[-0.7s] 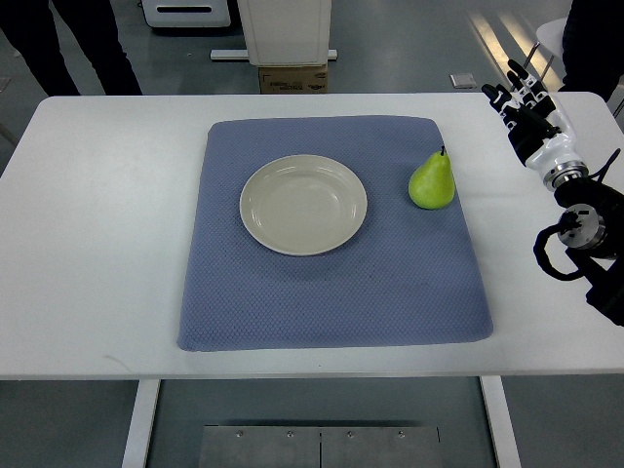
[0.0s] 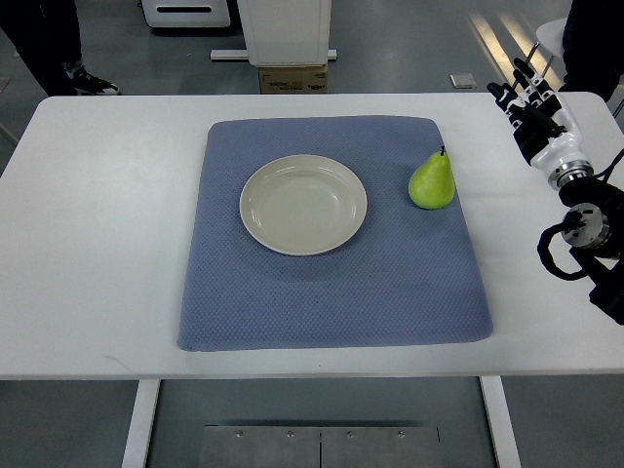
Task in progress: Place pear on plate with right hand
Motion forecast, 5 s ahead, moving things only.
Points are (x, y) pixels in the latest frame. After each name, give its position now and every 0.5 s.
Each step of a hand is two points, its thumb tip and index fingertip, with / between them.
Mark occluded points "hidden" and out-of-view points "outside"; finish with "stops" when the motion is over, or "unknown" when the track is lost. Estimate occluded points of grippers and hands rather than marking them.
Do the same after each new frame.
green pear: (432, 183) (432, 183) (432, 183) (432, 183) (432, 183) (428, 186) (431, 185) (431, 184) (430, 182) (428, 177) (431, 152)
black and white robot hand: (489, 86)/(516, 59) (467, 99)/(491, 67) (445, 112)/(466, 74) (427, 133)/(443, 87) (425, 180)/(429, 123) (406, 198)/(416, 143) (410, 201)/(419, 146) (412, 203)/(423, 147) (410, 202)/(419, 149) (407, 198)/(413, 150) (409, 173)/(417, 124)

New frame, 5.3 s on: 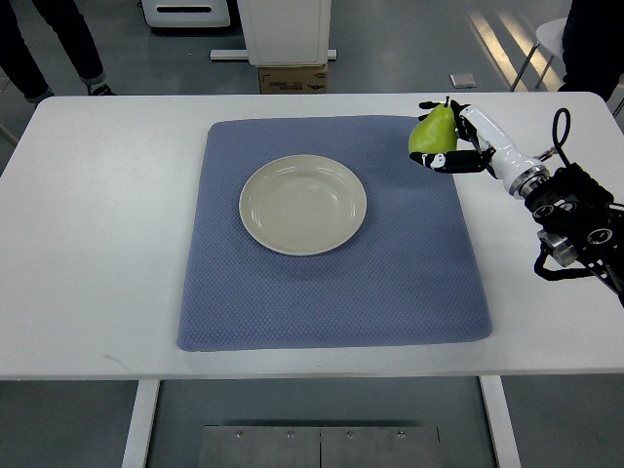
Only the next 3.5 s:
green pear: (434, 135) (334, 129) (328, 141) (331, 172) (333, 183) (333, 188) stops
black and white robot hand: (410, 156)/(420, 105) (312, 153)/(318, 100) (306, 166)/(311, 112) (311, 194)/(314, 143) (313, 205)/(316, 154) (302, 174)/(308, 112) (348, 128)/(367, 72) (434, 81)/(470, 44)

